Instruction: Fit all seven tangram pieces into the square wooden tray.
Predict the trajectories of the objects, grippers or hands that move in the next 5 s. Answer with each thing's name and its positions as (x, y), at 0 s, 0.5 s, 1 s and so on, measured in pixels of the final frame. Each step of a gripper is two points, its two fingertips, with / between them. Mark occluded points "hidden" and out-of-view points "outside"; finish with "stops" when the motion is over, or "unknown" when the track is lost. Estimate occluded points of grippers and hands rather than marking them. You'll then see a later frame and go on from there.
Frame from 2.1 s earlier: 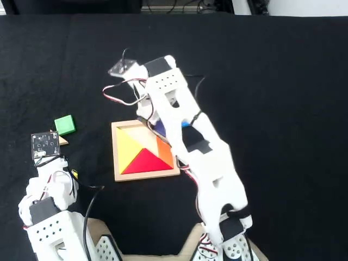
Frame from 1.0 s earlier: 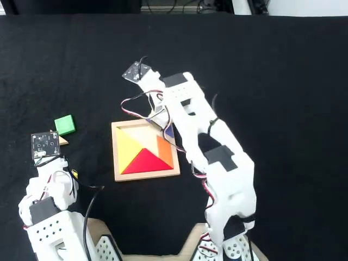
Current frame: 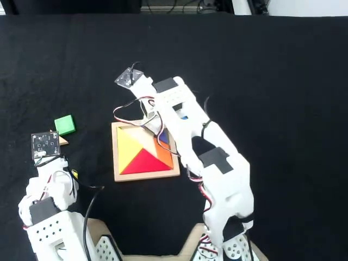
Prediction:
right gripper: (155, 135)/(167, 124) (154, 136)/(167, 125) (146, 147)/(158, 134) (150, 149)/(163, 136) (141, 151)/(153, 138) (145, 150)/(157, 137) (149, 150)/(161, 137) (151, 146)/(164, 134) (153, 142)/(166, 130) (151, 142)/(164, 129) (149, 141)/(162, 128)

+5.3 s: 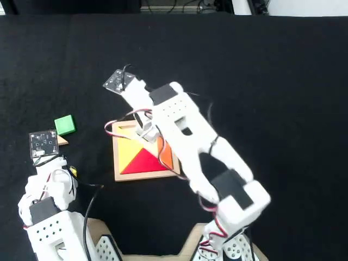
small tan triangle: (57, 139) (57, 139) (57, 139) (57, 139) hidden hidden hidden (55, 139) (55, 142) (57, 146) (60, 151)
left gripper: (58, 173)/(64, 172) (50, 163)/(60, 162) (52, 152)/(67, 148) (49, 149)/(61, 138) (50, 147)/(60, 136) (50, 146)/(59, 135) (50, 145)/(58, 135) (48, 145)/(55, 138) (45, 148)/(52, 142) (27, 143)/(35, 136) (22, 138)/(33, 134)
right gripper: (148, 140)/(161, 128) (175, 136)/(189, 127) (204, 130)/(220, 126) (203, 137)/(219, 133) stops

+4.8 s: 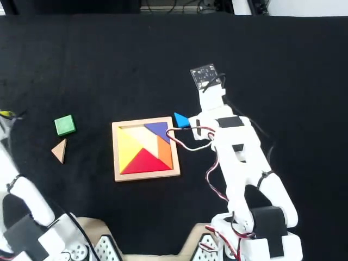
small tan triangle: (60, 151) (60, 151) (60, 151) (60, 151) (61, 151) (62, 151) (63, 150) (64, 149) (81, 145) (122, 135) (151, 143)
left gripper: (2, 133)/(12, 123) (51, 146)/(63, 150) (53, 150)/(66, 151) (54, 150)/(71, 151) (56, 149)/(71, 149) (58, 149)/(70, 149) (58, 148)/(69, 149) (59, 147)/(70, 148) (76, 143)/(87, 144) (117, 133)/(128, 134) (145, 138)/(156, 140)
right gripper: (203, 138)/(219, 134) (203, 138)/(219, 134) (203, 138)/(219, 134) (203, 138)/(219, 134) (203, 138)/(219, 134) (203, 138)/(219, 134) (203, 138)/(220, 134) (206, 138)/(222, 134) (211, 136)/(227, 133) (221, 133)/(237, 132) (222, 133)/(239, 132)

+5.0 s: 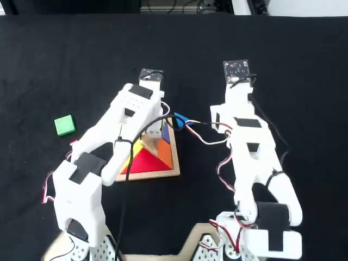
purple triangle: (160, 129) (160, 129) (162, 130) (167, 130) (170, 130) (170, 130) (172, 132) (176, 134) (178, 136) (177, 136) (175, 135)
small tan triangle: (151, 143) (152, 144) (153, 145) (156, 145) (159, 145) (159, 145) (163, 147) (166, 149) stops
small blue triangle: (183, 121) (183, 121) (183, 121) (187, 121) (189, 121) (189, 121) (191, 122) (194, 121) stops
square wooden tray: (145, 148) (145, 148) (147, 149) (151, 149) (153, 148) (153, 148) (154, 150) (157, 152) stops
left gripper: (145, 138)/(156, 140) (147, 139)/(158, 141) (148, 141)/(160, 143) (152, 141)/(165, 144) (154, 130)/(167, 133) (140, 132)/(153, 135) (144, 141)/(156, 145) (144, 142)/(156, 145) (139, 136)/(151, 141) (128, 124)/(137, 131) (120, 118)/(130, 125)

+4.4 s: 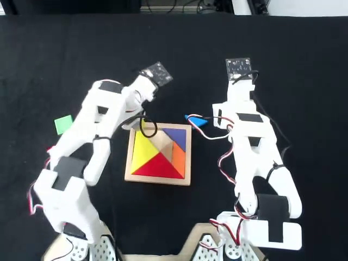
purple triangle: (178, 136) (175, 135) (172, 134) (170, 133) stops
green square: (65, 125) hidden hidden hidden hidden hidden (65, 122) (63, 120) (111, 126) (150, 131) (150, 132)
left gripper: (130, 125)/(139, 132) (122, 119)/(132, 127) (114, 114)/(125, 121) (106, 109)/(117, 116) (90, 111)/(101, 121) (75, 113)/(84, 126) (59, 115)/(67, 130) (57, 113)/(66, 130) (105, 120)/(117, 134) (144, 125)/(158, 136) (144, 127)/(158, 137)

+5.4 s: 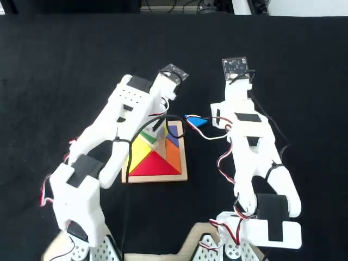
purple triangle: (170, 133) (170, 133) (170, 133) (170, 133) (170, 133) (170, 133) (170, 133) (170, 133) (172, 136) (178, 142) (179, 143)
small tan triangle: (162, 149) (162, 149) (162, 149) (162, 149) (162, 149) (162, 149) (162, 149) (162, 149) (164, 152) (168, 158) (169, 159)
green square: (150, 133) (152, 136) (153, 139) (154, 142) (152, 139) (151, 139) (151, 139) (151, 139) (154, 141) (159, 146) (160, 147)
square wooden tray: (154, 152) (154, 152) (154, 152) (154, 152) (154, 152) (154, 152) (154, 152) (154, 152) (156, 154) (160, 159) (161, 161)
left gripper: (144, 128)/(158, 138) (145, 131)/(160, 142) (146, 134)/(162, 146) (148, 138)/(164, 150) (146, 137)/(162, 149) (138, 130)/(153, 140) (129, 119)/(144, 128) (124, 124)/(138, 133) (128, 131)/(141, 141) (132, 135)/(145, 144) (128, 135)/(141, 143)

